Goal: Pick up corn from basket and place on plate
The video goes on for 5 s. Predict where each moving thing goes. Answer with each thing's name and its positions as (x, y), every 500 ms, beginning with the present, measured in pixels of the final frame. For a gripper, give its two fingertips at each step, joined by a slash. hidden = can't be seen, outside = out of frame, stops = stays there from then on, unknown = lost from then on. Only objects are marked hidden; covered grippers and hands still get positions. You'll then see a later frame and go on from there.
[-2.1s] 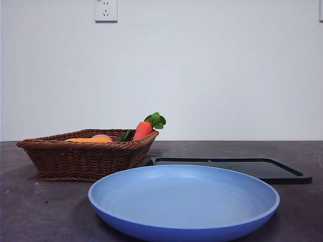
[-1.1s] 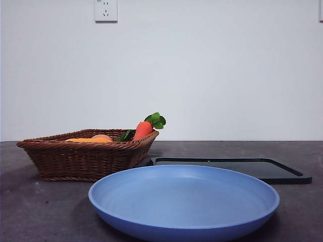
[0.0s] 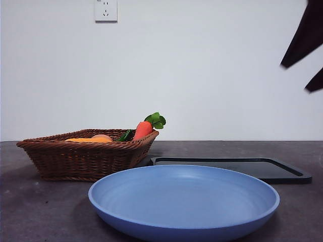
blue plate: (184, 203) (184, 203) (183, 202) (204, 200) (215, 99) (213, 49) (221, 49) (224, 90) (222, 149) stops
orange-yellow corn cob: (88, 148) (88, 148) (88, 148) (88, 148) (88, 148) (88, 148) (89, 147) (109, 115) (161, 77) (197, 117) (199, 134)
left gripper: outside outside outside (9, 40)/(0, 66) (61, 52)/(29, 79) (97, 106)/(66, 115) (99, 148)/(77, 147) (116, 118)/(98, 118) (172, 78)/(146, 83) (210, 121)/(179, 122) (211, 126)/(179, 132)
right gripper: (283, 67)/(307, 91) (242, 157)/(269, 175) (248, 188)/(254, 191) (260, 178)/(265, 181) (272, 97)/(277, 100) (270, 49)/(276, 51) (276, 48)/(281, 51) (278, 85)/(283, 88) (276, 141)/(281, 143) stops

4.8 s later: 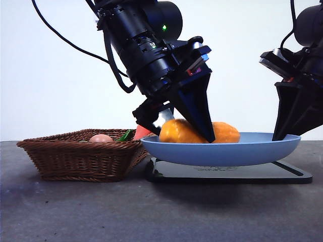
blue plate: (221, 149) (223, 147) (230, 145) (223, 159) stops
orange-yellow corn cob: (198, 135) (202, 133) (213, 135) (210, 150) stops
left gripper: (212, 141)/(178, 141) (206, 93)/(179, 107) (195, 22)/(171, 47) (194, 14)/(169, 40) (193, 14)/(168, 40) (189, 16)/(164, 42) (176, 29)/(171, 33) (187, 22)/(183, 25) outside outside outside
right gripper: (274, 141)/(279, 144) (276, 139)/(280, 142) (275, 139)/(279, 141) (267, 148)/(272, 151) (276, 101)/(292, 107) (265, 46)/(285, 58) (281, 85)/(288, 90) (279, 85)/(286, 89) stops

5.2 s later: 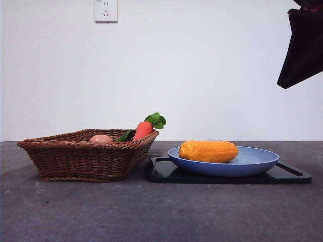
right gripper: (279, 84)/(285, 88) (279, 84)/(285, 88) (279, 84)/(285, 88) (279, 84)/(285, 88) (280, 81)/(287, 85) (295, 60)/(301, 65) (320, 31)/(322, 36) outside outside outside outside

